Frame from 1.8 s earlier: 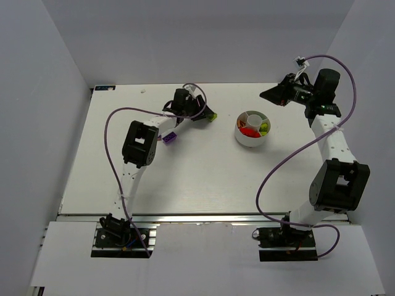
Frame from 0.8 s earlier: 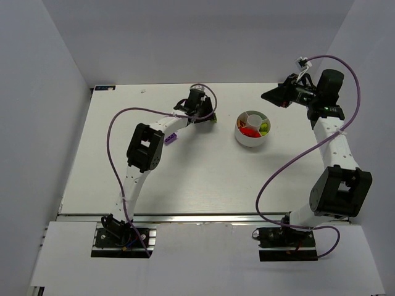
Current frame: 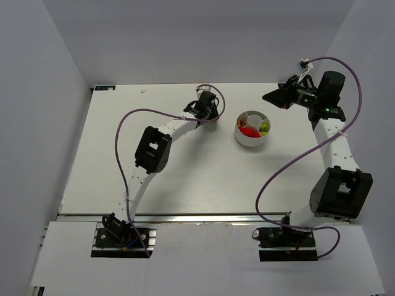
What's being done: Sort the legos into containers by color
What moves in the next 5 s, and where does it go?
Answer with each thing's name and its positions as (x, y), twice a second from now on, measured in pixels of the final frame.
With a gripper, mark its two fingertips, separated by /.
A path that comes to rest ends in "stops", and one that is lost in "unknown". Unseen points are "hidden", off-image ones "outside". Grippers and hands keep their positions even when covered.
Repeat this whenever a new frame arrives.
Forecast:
lime green lego brick: hidden (207, 149) (208, 149) (209, 150) (210, 150) (212, 149) (212, 150) (230, 140) (256, 125) (268, 120) (264, 128)
robot's left gripper: (210, 117)/(216, 116) (204, 136)/(209, 135) (204, 152)/(209, 152) (206, 148)/(210, 148) (207, 148)/(211, 149) (209, 146)/(213, 147) (209, 147)/(213, 147) (197, 133)/(210, 134) (167, 141)/(183, 133) (159, 146)/(175, 137) (158, 145)/(172, 135)
robot's right gripper: (263, 96)/(264, 95) (258, 104)/(259, 103) (225, 133)/(227, 132) (214, 139)/(220, 142) (208, 143)/(214, 145) (208, 145)/(213, 148) (208, 146)/(211, 148) (221, 131)/(224, 132) (266, 111)/(270, 111) (266, 118)/(271, 119) (265, 119)/(275, 122)

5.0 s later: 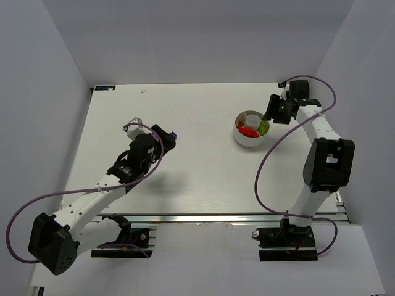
purple lego brick: (169, 138) (169, 138) (169, 138) (169, 138) (169, 138) hidden hidden (208, 148) (214, 151) stops
robot's left gripper: (158, 146)/(173, 136) (155, 137)/(156, 136) (161, 131)/(174, 128) (167, 126)/(178, 133) (169, 128)/(179, 135) (167, 136)/(175, 143) (169, 139)/(174, 143) (207, 150)/(212, 155) (211, 151)/(216, 155) (209, 150)/(215, 154) (202, 142)/(214, 150)
robot's right gripper: (264, 119)/(274, 122) (267, 114)/(282, 114) (259, 124)/(262, 115) (258, 128)/(261, 117) (257, 129)/(261, 117) (257, 129)/(261, 118) (249, 131)/(250, 126) (216, 145)/(221, 143) (209, 144)/(216, 146) (209, 150)/(214, 151) (211, 149)/(212, 149)

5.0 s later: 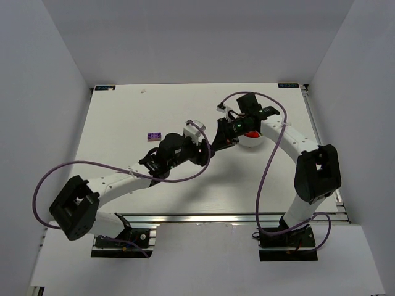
purple lego brick: (212, 152) (239, 124) (255, 115) (256, 115) hidden hidden hidden hidden hidden hidden hidden
purple lego brick with pinkish side: (154, 136) hidden (154, 136) (154, 136) (154, 136) (154, 136) (154, 136) (157, 137) (167, 139) (180, 143) (187, 143)
robot's left gripper: (204, 145)/(214, 152) (182, 140)/(198, 141) (156, 152)/(168, 144) (148, 152)/(160, 139) (144, 145)/(155, 130) (144, 143)/(158, 132) (148, 143)/(157, 129) (150, 137)/(152, 132) (158, 141)/(161, 135) (179, 147)/(181, 141) (184, 143)/(187, 137)
robot's right gripper: (211, 150)/(212, 150) (237, 121)/(238, 121) (261, 110)/(264, 109) (258, 114)/(261, 113) (249, 116)/(264, 109) (247, 119)/(251, 111) (245, 124)/(250, 115) (247, 125)/(251, 116) (225, 147)/(227, 134) (187, 146)/(197, 144) (186, 145)/(195, 145)

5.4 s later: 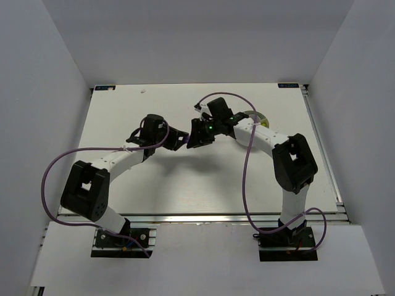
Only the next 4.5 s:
purple lego brick with pinkish side: (187, 141) (188, 143) (193, 137) (231, 116) (248, 116) (255, 118) (252, 121) stops
robot's left gripper: (185, 141)/(188, 134) (185, 143)/(187, 137) (183, 148)/(188, 132) (167, 145)/(176, 129) (154, 153)/(165, 138) (151, 157)/(162, 143) (145, 157)/(157, 142) (146, 150)/(159, 137) (143, 133)/(159, 127) (146, 128)/(161, 123)
robot's right gripper: (188, 147)/(193, 146) (186, 145)/(191, 144) (189, 142)/(192, 140) (234, 118)/(237, 115) (260, 118)/(263, 115) (259, 120)/(261, 116) (253, 126)/(259, 114) (259, 107)/(274, 95) (251, 120)/(267, 117) (255, 116)/(271, 114)

